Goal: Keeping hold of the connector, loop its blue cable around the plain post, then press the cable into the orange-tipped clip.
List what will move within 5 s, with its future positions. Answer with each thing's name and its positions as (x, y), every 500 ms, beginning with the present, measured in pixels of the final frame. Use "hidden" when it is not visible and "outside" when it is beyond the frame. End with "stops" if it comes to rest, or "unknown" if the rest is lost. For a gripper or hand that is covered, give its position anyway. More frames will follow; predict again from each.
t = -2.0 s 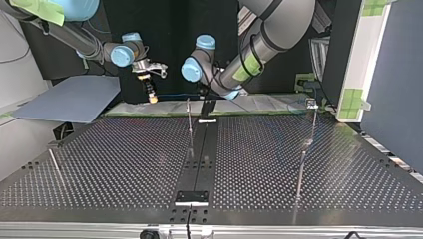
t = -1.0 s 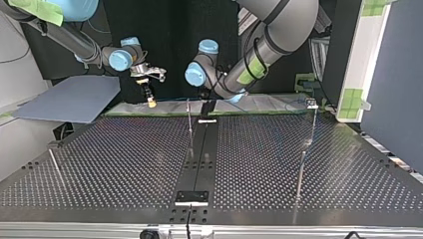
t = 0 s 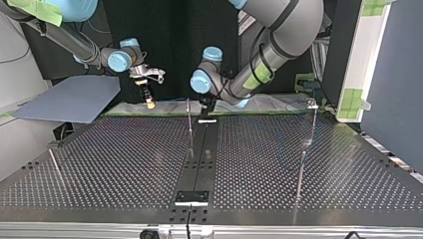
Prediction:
blue cable with connector: (252, 119) (252, 120) (252, 122) (252, 124) (252, 126) (251, 127) (251, 128) (252, 128) (252, 127) (251, 125) (251, 123)
robot's left gripper: (205, 108) (206, 113) (208, 112) (210, 117) (211, 122) (211, 123) (212, 124) (213, 123) (210, 120) (205, 118) (203, 113)
robot's right gripper: (151, 104) (149, 107) (148, 109) (148, 111) (146, 113) (144, 118) (144, 119) (145, 119) stops

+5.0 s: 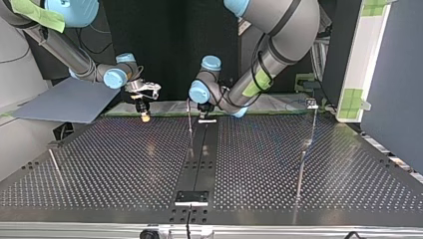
robot's left gripper: (203, 113) (200, 109) (199, 105) (195, 97) (193, 96) stops

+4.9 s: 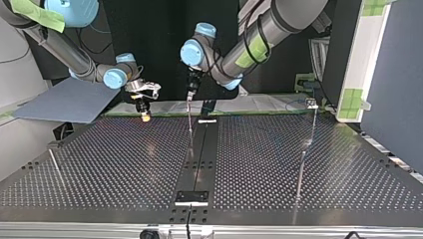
robot's left gripper: (191, 96) (187, 87) (186, 78) (193, 70) (200, 61) stops

